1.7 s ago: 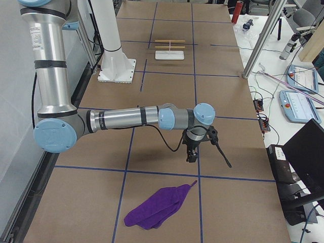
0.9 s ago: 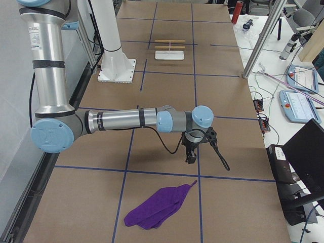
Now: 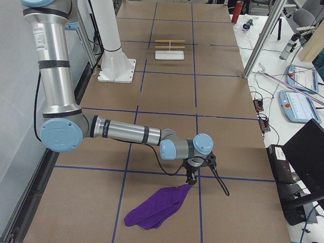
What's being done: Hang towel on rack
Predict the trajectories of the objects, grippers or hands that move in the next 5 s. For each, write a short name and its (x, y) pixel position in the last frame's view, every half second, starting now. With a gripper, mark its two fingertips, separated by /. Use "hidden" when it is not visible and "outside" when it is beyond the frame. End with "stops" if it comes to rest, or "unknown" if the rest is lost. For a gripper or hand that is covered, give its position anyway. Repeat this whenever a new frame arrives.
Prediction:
purple towel: (158, 207) (158, 207) (159, 205) (162, 202) (176, 171) (175, 128) (169, 96) (165, 69) (164, 68) (162, 66) (161, 65)
left gripper: (189, 183)/(193, 185) (187, 188)/(190, 189) (188, 188)/(190, 190) (191, 185)/(193, 186) (191, 152)/(193, 153) (181, 110)/(183, 110) (173, 79)/(175, 80) (168, 54)/(169, 54) (167, 52)/(168, 52) (165, 50)/(167, 50) (164, 48)/(166, 49)
right gripper: outside outside outside outside outside (185, 10)/(187, 10) (184, 20)/(186, 20) (183, 31)/(185, 31) (180, 34)/(182, 34) (177, 37)/(179, 37) (174, 40)/(176, 40)

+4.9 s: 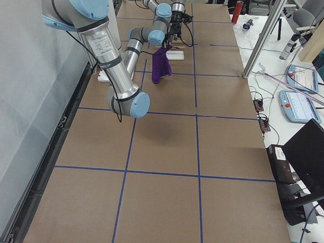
purple towel: (161, 65) (161, 65) (161, 65) (162, 64) (166, 61) (170, 57) (174, 52) (176, 45) (178, 40) (176, 48) (176, 48)
left gripper: (164, 48)/(166, 49) (164, 48)/(166, 49) (164, 48)/(166, 49) (164, 49)/(166, 49) (164, 56)/(166, 56) (164, 63)/(166, 63) (166, 67)/(168, 68) (168, 70)/(170, 71) (169, 71)/(171, 72) (171, 75)/(173, 76) (177, 106)/(179, 107)
right gripper: (174, 40)/(177, 40) (172, 42)/(175, 42) (170, 44)/(172, 44) (169, 45)/(171, 45) (171, 40)/(173, 40) (174, 35)/(176, 35) (175, 29)/(177, 29) (176, 22)/(178, 22) (176, 19)/(177, 19) (176, 23)/(178, 23) outside

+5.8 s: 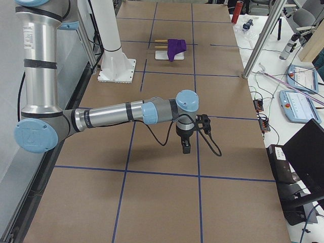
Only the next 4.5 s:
left gripper: (185, 153)/(187, 154) (183, 160)/(185, 161) (180, 167)/(182, 168) (180, 169)/(182, 170) (181, 168)/(183, 169) (181, 168)/(183, 169) (183, 167)/(186, 168) (185, 166)/(187, 167) stops

